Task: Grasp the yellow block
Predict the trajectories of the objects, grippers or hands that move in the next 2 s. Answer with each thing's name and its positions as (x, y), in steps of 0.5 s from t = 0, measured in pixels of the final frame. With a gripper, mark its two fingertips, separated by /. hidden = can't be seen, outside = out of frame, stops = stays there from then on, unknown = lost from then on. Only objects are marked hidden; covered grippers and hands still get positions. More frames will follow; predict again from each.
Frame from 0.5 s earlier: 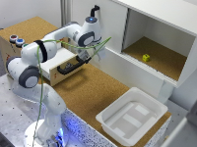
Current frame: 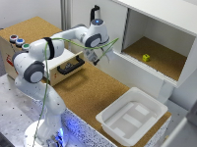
gripper: (110, 59)/(104, 52) (127, 58)/(121, 51) (141, 56)/(133, 50) (147, 57)/(140, 51) (149, 59)/(141, 52)

